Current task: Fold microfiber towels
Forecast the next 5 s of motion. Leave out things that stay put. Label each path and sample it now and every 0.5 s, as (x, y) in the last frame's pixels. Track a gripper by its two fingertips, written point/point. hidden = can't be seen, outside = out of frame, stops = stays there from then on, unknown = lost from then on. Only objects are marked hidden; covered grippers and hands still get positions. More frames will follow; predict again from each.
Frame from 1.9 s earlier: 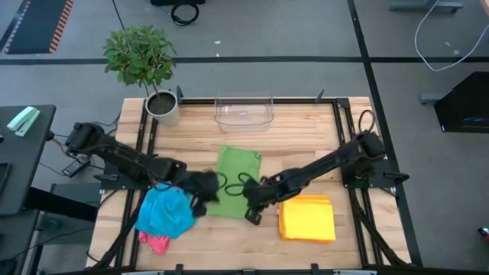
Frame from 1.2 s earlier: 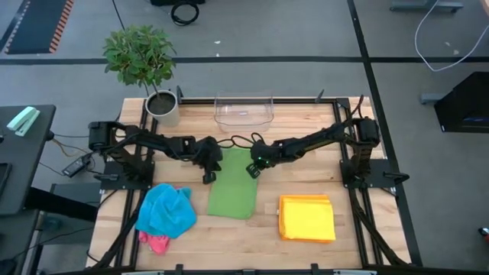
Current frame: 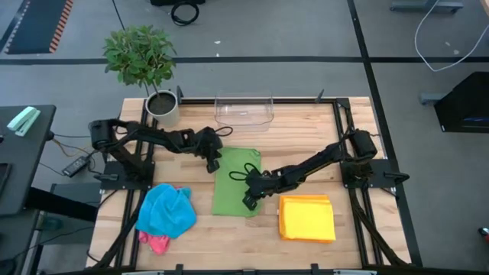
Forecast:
robot's left gripper: (221, 156)/(221, 156) (222, 151)/(222, 151) (222, 152)/(222, 152) (222, 159)/(222, 159) (221, 206)/(218, 211) (225, 209)/(218, 220) (224, 210)/(220, 217) (222, 209)/(221, 210) (222, 208)/(221, 210) (221, 209)/(221, 210) (219, 214)/(219, 214)
robot's right gripper: (246, 193)/(247, 193) (254, 163)/(254, 163) (260, 149)/(260, 149) (258, 164)/(258, 164) (258, 207)/(258, 202) (262, 215)/(259, 205) (262, 210)/(260, 201) (262, 211)/(260, 204) (260, 216)/(257, 204) (263, 215)/(261, 206) (260, 213)/(260, 212)

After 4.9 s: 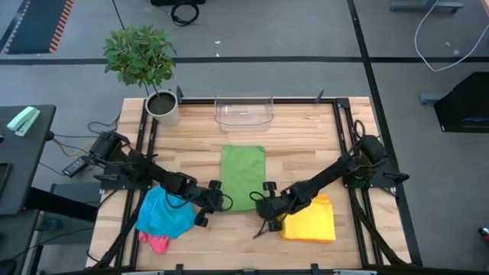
green microfiber towel: (242, 178) (244, 200) (247, 190) (246, 192) (246, 198) (246, 197) (245, 190) (245, 187) (246, 185) stops
robot's left gripper: (221, 210)/(221, 210) (218, 220)/(218, 220) (225, 182)/(225, 182) (219, 207)/(219, 207) (217, 219)/(217, 219) (222, 187)/(222, 188) (226, 183)/(226, 184) (231, 172)/(231, 172) (231, 169)/(231, 169) (230, 170)/(230, 170) (231, 161)/(231, 162)
robot's right gripper: (261, 209)/(261, 208) (261, 226)/(261, 226) (263, 189)/(263, 189) (261, 209)/(261, 208) (263, 217)/(263, 217) (261, 188)/(261, 188) (261, 185)/(261, 185) (262, 181)/(262, 181) (262, 181)/(262, 181) (268, 172)/(268, 172) (268, 173)/(268, 173)

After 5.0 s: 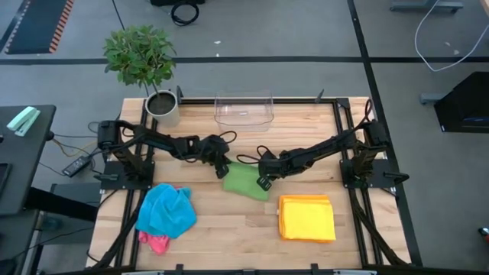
robot's left gripper: (231, 161)/(231, 162) (230, 163)/(230, 163) (230, 162)/(230, 163) (230, 156)/(231, 160) (229, 182)/(231, 185) (234, 184)/(235, 186) (230, 176)/(230, 177) (232, 173)/(232, 173) (232, 193)/(232, 194) (232, 196)/(232, 197) (233, 197)/(233, 198)
robot's right gripper: (268, 173)/(268, 173) (267, 172)/(268, 170) (259, 169)/(260, 167) (260, 174)/(260, 174) (260, 174)/(260, 174) (259, 173)/(259, 173) (260, 192)/(260, 192) (262, 198)/(262, 198) (251, 189)/(252, 189) (249, 196)/(249, 196) (254, 183)/(254, 183)

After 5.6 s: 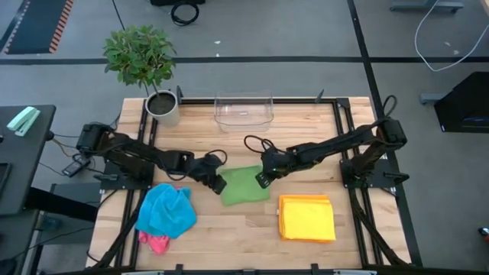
green microfiber towel: (244, 185) (245, 185) (245, 184) (246, 183) (267, 191) (296, 210) (307, 217) stops
robot's left gripper: (224, 183)/(226, 185) (216, 180)/(226, 185) (219, 180)/(227, 184) (228, 179)/(228, 179) (252, 187)/(252, 187) (286, 213)/(286, 213) (288, 208)/(288, 208) (286, 206)/(288, 208) (286, 196)/(287, 199) (284, 203)/(284, 204) (232, 187)/(233, 189)
robot's right gripper: (262, 176)/(264, 174) (260, 181)/(267, 178) (255, 183)/(262, 180) (258, 180)/(258, 179) (272, 185)/(272, 185) (312, 210)/(313, 210) (320, 213)/(321, 212) (328, 212)/(336, 209) (321, 217)/(323, 216) (324, 228)/(325, 228) (319, 209)/(319, 209)

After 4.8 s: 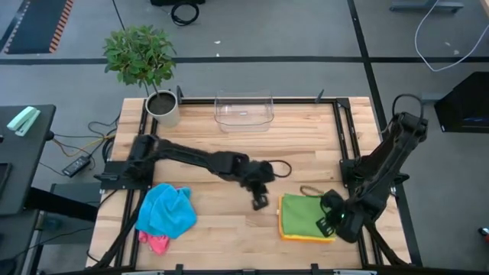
blue microfiber towel: (166, 212) (166, 212) (166, 212) (166, 210) (166, 209) (201, 205) (235, 201) (243, 188) (232, 193) stops
robot's left gripper: (268, 193)/(268, 195) (191, 205)/(193, 214) (177, 222)/(177, 234) (202, 213)/(202, 214) (202, 215)/(203, 223) (192, 213)/(191, 220) (232, 189)/(232, 190) (219, 185)/(219, 185) (191, 211)/(193, 216) (203, 197)/(206, 204) (209, 200)/(210, 207)
robot's right gripper: (326, 223)/(327, 223) (288, 197)/(288, 196) (263, 184)/(266, 180) (263, 169)/(266, 164) (266, 170)/(268, 165) (267, 174)/(269, 168) (269, 170)/(271, 165) (272, 166)/(275, 161) (261, 181)/(264, 177) (252, 181)/(256, 177) (249, 181)/(249, 180)

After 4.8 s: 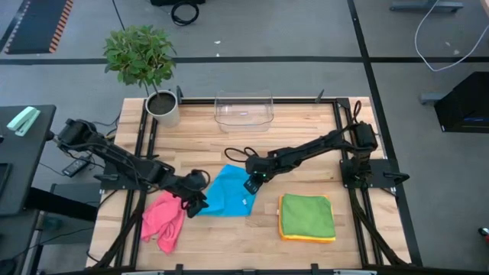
blue microfiber towel: (230, 194) (229, 194) (230, 193) (245, 183) (270, 168) (276, 166) stops
robot's left gripper: (206, 200)/(208, 207) (218, 202)/(217, 211) (220, 201)/(219, 208) (210, 181)/(210, 181) (214, 174)/(214, 175) (236, 169)/(238, 180) (252, 162)/(250, 171) (249, 158)/(248, 164) (248, 156)/(248, 157) (245, 154)/(246, 157) (246, 150)/(252, 162)
robot's right gripper: (251, 183)/(254, 179) (248, 178)/(248, 178) (250, 178)/(250, 178) (253, 165)/(253, 165) (259, 143)/(259, 143) (259, 145)/(259, 145) (268, 138)/(268, 138) (271, 133)/(271, 133) stops

